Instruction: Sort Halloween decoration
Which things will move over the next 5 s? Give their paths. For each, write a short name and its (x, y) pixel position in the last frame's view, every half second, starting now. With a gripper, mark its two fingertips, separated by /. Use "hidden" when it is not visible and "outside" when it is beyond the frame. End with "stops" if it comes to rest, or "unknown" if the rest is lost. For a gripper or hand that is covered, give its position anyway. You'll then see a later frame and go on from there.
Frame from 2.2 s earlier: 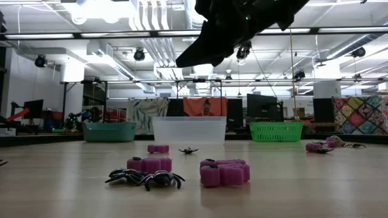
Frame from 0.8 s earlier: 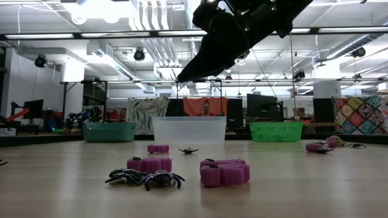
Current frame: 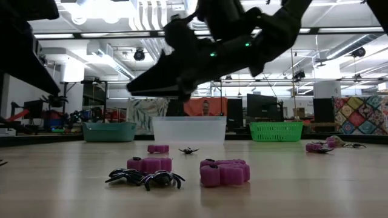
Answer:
black toy spider: (55, 101) (57, 100) (58, 100) (62, 103) (69, 110) (156, 98) (234, 95) (269, 119) hidden hidden hidden
robot's left gripper: (58, 92)/(58, 92) (64, 91)/(64, 91) (64, 90)/(64, 90) (65, 90)/(65, 90) (65, 83)/(65, 82) (84, 42)/(83, 40) (91, 41)/(92, 39) (94, 44)/(95, 42) (97, 44)/(98, 42) (106, 31)/(104, 24) (133, 59)/(133, 54)
robot's right gripper: (128, 89)/(131, 91) (76, 99)/(84, 104) (61, 89)/(68, 93) (61, 98)/(61, 99) (75, 109)/(75, 109) (164, 102)/(164, 101) (239, 97)/(239, 97) (268, 121)/(268, 121) (258, 118)/(262, 119) (235, 75)/(236, 78) (233, 25)/(230, 33)

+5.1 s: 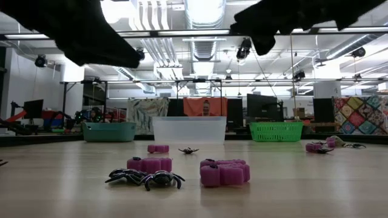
purple Halloween figure: (158, 148) (158, 148) (158, 148) (159, 148) (160, 146) (164, 126) (180, 99) (182, 109) (180, 119) (178, 138) (178, 138)
robot's left gripper: (138, 65)/(139, 60) (140, 91)/(144, 86) (153, 129)/(159, 131) (152, 145)/(159, 150) (158, 149)/(159, 150) (159, 119)/(159, 120) (179, 68)/(179, 68) (179, 107)/(179, 107) (175, 115)/(176, 115) (174, 111)/(177, 112) (185, 68)/(187, 67)
robot's right gripper: (233, 22)/(230, 29) (237, 41)/(235, 48) (237, 39)/(235, 46) (236, 23)/(234, 31) (236, 24)/(234, 31) (237, 32)/(236, 41) (253, 73)/(254, 77) (251, 81)/(251, 83) stops

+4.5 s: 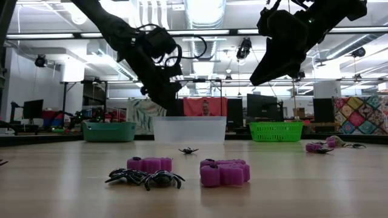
robot's left gripper: (174, 111)/(177, 112) (185, 68)/(187, 67) (184, 56)/(186, 55) (181, 58)/(183, 55) (181, 57)/(183, 55) (181, 58)/(182, 56) (180, 59)/(182, 57) stops
robot's right gripper: (251, 82)/(253, 84) (251, 81)/(253, 85) (249, 79)/(251, 84) (294, 110)/(297, 111) (323, 117)/(326, 115) (324, 119)/(327, 117) (315, 120)/(318, 118) (339, 117)/(341, 118) outside outside outside

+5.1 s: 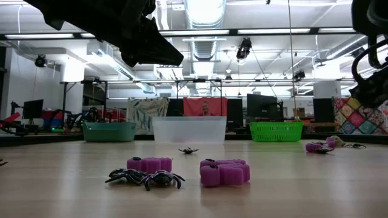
small beige toy skull: hidden hidden hidden hidden (175, 59) (155, 80) (134, 100) hidden hidden hidden hidden
robot's left gripper: (179, 62)/(181, 60) (179, 62)/(181, 60) (181, 56)/(183, 53) (151, 4)/outside outside outside outside outside outside (113, 30)/(113, 24) (86, 69)/(84, 61)
robot's right gripper: outside outside outside (229, 61)/(229, 61) (162, 54)/(162, 54) (137, 85)/(137, 85) (132, 94)/(132, 95) (129, 98)/(131, 99) (126, 94)/(131, 97) (178, 56)/(180, 59) (221, 33)/(220, 37)

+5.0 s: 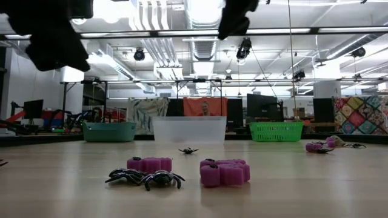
robot's left gripper: (86, 69)/(84, 61) (7, 85)/outside outside outside outside outside outside outside outside outside (2, 145)/(2, 145)
robot's right gripper: (221, 33)/(220, 37) (219, 36)/(217, 42) (155, 67)/(155, 71) (67, 101)/(73, 104) (25, 106)/(53, 122) (19, 111)/(48, 120) (19, 113)/(49, 122) outside/(23, 140) outside/(22, 154) outside/(16, 155) outside/(18, 160)

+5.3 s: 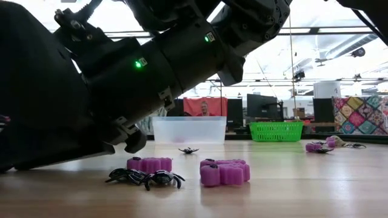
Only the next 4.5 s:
black toy spider: (1, 169) hidden hidden (2, 165) (2, 165) (2, 166) (1, 167) (1, 168) (19, 163) (19, 163)
robot's left gripper: outside outside outside outside outside outside outside outside outside (1, 83)/(1, 83)
robot's right gripper: outside/(21, 159) outside/(19, 157) outside/(24, 155) (5, 149)/(30, 156) (8, 161)/(29, 166) (12, 172)/(33, 175) (16, 174)/(32, 175) (18, 160)/(25, 161) (42, 131)/(47, 132) (74, 115)/(77, 117)

